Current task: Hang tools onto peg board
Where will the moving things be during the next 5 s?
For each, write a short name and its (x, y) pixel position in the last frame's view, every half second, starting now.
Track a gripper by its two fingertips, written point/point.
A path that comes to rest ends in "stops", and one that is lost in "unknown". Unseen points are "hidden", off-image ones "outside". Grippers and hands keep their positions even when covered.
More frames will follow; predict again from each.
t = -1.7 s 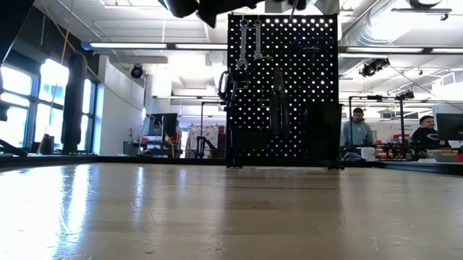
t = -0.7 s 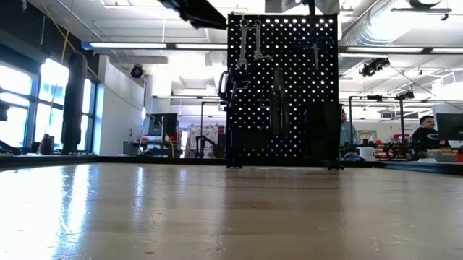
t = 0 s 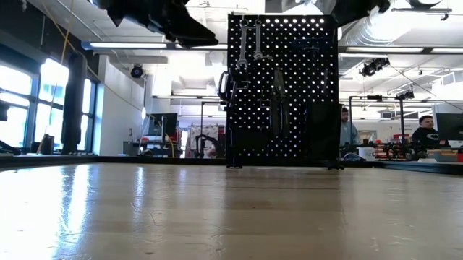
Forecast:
thin black-handled screwdriver: (328, 52) (323, 74) (319, 94) (318, 109) hidden hidden hidden hidden hidden hidden hidden
robot's left gripper: (217, 43)/(214, 38) (219, 39)/(216, 34) (220, 36)/(216, 30) (218, 38)/(213, 31) (218, 21)/(209, 12) (226, 29)/(211, 16) (253, 62)/(237, 46) (262, 82)/(249, 66) (265, 76)/(253, 60) (263, 73)/(248, 55) (271, 73)/(261, 60)
robot's right gripper: (325, 29)/(327, 29) (321, 54)/(323, 55) (310, 73)/(312, 74) (308, 85)/(313, 86) (319, 54)/(324, 61) outside/(385, 14) outside outside outside outside outside

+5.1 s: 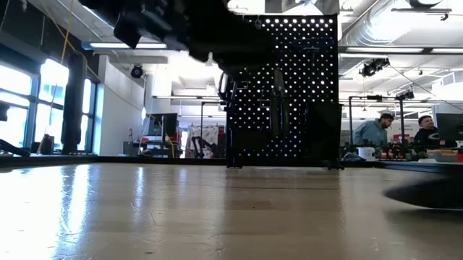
black and silver spirit level: (445, 194) (437, 198) (434, 200) (433, 200) (424, 160) (404, 80) (363, 46) (325, 41) (306, 28) (290, 16) (284, 15)
robot's left gripper: (278, 59)/(271, 47) (272, 49)/(266, 38) (262, 54)/(250, 42) (258, 53)/(243, 41) (258, 59)/(244, 48) (250, 22)/(239, 12) outside outside (249, 2)/outside outside outside
robot's right gripper: outside outside outside outside outside outside (366, 47)/(368, 47) (323, 47)/(329, 42) (305, 36)/(313, 30) (278, 17)/(287, 11) (274, 13)/(283, 7)

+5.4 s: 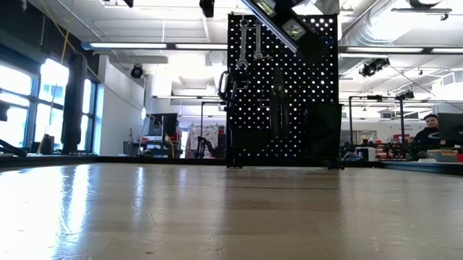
black and silver spirit level: (279, 16) (284, 25) (290, 33) (295, 42) (301, 55) (304, 66) (304, 72) (305, 77) stops
robot's left gripper: outside outside outside (293, 16)/(293, 16) (300, 36)/(301, 37) (302, 38)/(303, 39) (306, 44)/(307, 44) (304, 43)/(307, 44) (302, 40)/(307, 42) (303, 38)/(308, 40) (305, 33)/(310, 35)
robot's right gripper: (279, 12)/(287, 8) (333, 30)/(338, 27) (407, 94)/(410, 90) (431, 153)/(432, 148) (415, 151)/(418, 148) (408, 147)/(411, 145) (399, 142)/(402, 141) (396, 140)/(399, 139) (388, 134)/(392, 134) (364, 112)/(371, 109) (358, 70)/(366, 66)

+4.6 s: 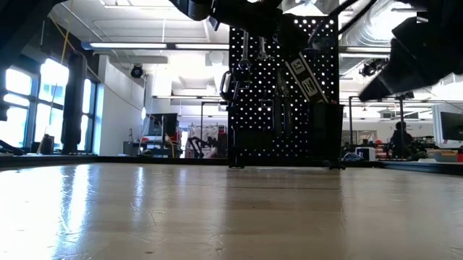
black and silver spirit level: (305, 77) (305, 77) (305, 77) (305, 77) (305, 77) (305, 77) (305, 81) (312, 111) (325, 158) (327, 168) (327, 168)
robot's left gripper: (303, 38)/(308, 40) (304, 29)/(309, 31) (287, 5)/(290, 6) outside outside (176, 22)/(171, 16) (177, 45)/(171, 40) (179, 49)/(173, 45) (181, 48)/(174, 42) (185, 76)/(177, 70) (189, 77)/(181, 70)
robot's right gripper: (362, 100)/(369, 97) (353, 69)/(362, 65) (317, 50)/(327, 46) (284, 2)/outside outside outside (291, 18)/(290, 18) (292, 37)/(291, 38) (321, 77)/(315, 80) (306, 136)/(304, 133) (288, 159)/(290, 155)

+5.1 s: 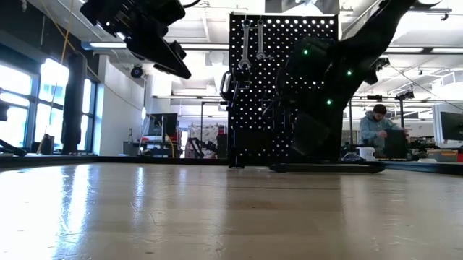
black and silver spirit level: (327, 168) (326, 169) (329, 165) (333, 163) (334, 163) (328, 126) (316, 44) (311, 3) (286, 2) (270, 2) (263, 2)
robot's left gripper: (189, 76)/(181, 70) (188, 75)/(179, 69) (187, 75)/(178, 68) (187, 75)/(178, 68) (190, 73)/(181, 66) (193, 68)/(185, 61) (205, 54)/(198, 47) outside outside outside outside
robot's right gripper: (287, 162)/(290, 159) (288, 173)/(290, 175) (289, 171)/(290, 175) (286, 169)/(286, 174) (295, 177)/(295, 178) (279, 156)/(279, 157) (283, 5)/(284, 6) outside outside outside outside

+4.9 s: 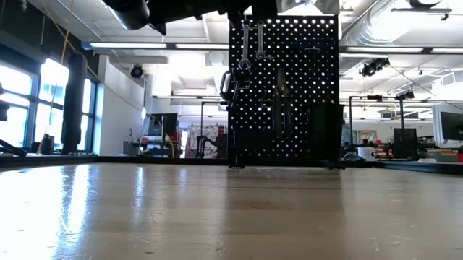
black and silver spirit level: (264, 2) (258, 4) (252, 5) (283, 10) (310, 30) (319, 46) (319, 57) (316, 66) (313, 78) (314, 89) (316, 99)
robot's left gripper: outside (266, 10)/(265, 7) (265, 19)/(265, 17) (251, 29)/(249, 17) (220, 52)/(214, 42) (217, 60)/(209, 50) (221, 49)/(212, 36) (221, 42)/(210, 28) (221, 34)/(207, 19) (221, 33)/(207, 18) (221, 31)/(207, 14)
robot's right gripper: outside outside outside outside (291, 5)/(292, 6) (299, 17)/(299, 18) (301, 32)/(301, 32) (300, 37)/(300, 37) (295, 48)/(295, 48) (297, 66)/(297, 66) (300, 74)/(300, 75)

